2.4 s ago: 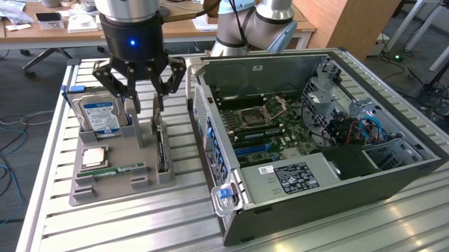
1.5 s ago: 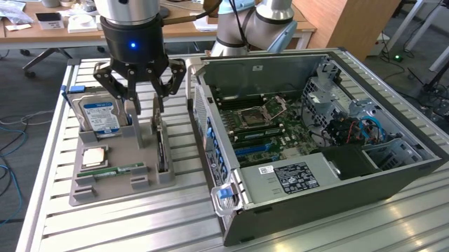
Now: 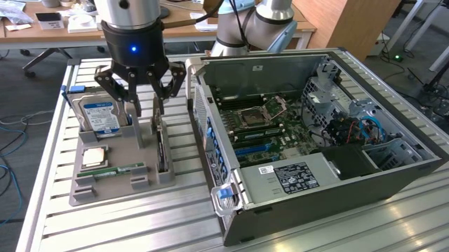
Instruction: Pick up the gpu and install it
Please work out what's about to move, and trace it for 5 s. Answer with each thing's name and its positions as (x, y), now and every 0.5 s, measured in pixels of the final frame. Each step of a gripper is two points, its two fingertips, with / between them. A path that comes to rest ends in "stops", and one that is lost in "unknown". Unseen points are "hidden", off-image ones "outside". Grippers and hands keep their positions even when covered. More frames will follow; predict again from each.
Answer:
gripper: (162, 112)/(142, 114) (162, 113)/(142, 115) (162, 114)/(142, 115) (163, 115)/(142, 117) (163, 117)/(143, 119) (163, 119)/(143, 121) (163, 120)/(143, 122) stops

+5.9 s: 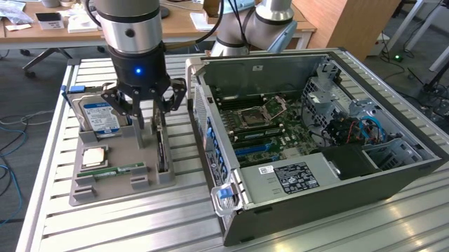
gripper: (164, 124)/(144, 126) (164, 126)/(145, 128) (165, 127)/(145, 129) (167, 127)/(148, 129) (168, 129)/(149, 131) (168, 131)/(150, 133) (169, 134)/(150, 136) (169, 136)/(151, 138) (170, 138)/(152, 140) stops

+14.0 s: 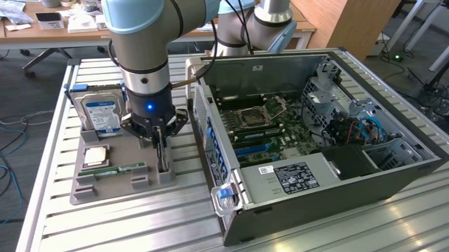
graphics card: (160, 141) (160, 141) (160, 141) (160, 141) (160, 141) (160, 140) (160, 139) (159, 138) (159, 136) (158, 132) (157, 128)
gripper: (165, 144)/(158, 145) (165, 144)/(158, 145) (165, 144)/(158, 145) (165, 144)/(158, 145) (165, 144)/(158, 145) (165, 144)/(158, 145) (165, 143)/(157, 144) (165, 141)/(157, 142) (164, 138)/(157, 139) (164, 134)/(156, 135) (163, 130)/(155, 131)

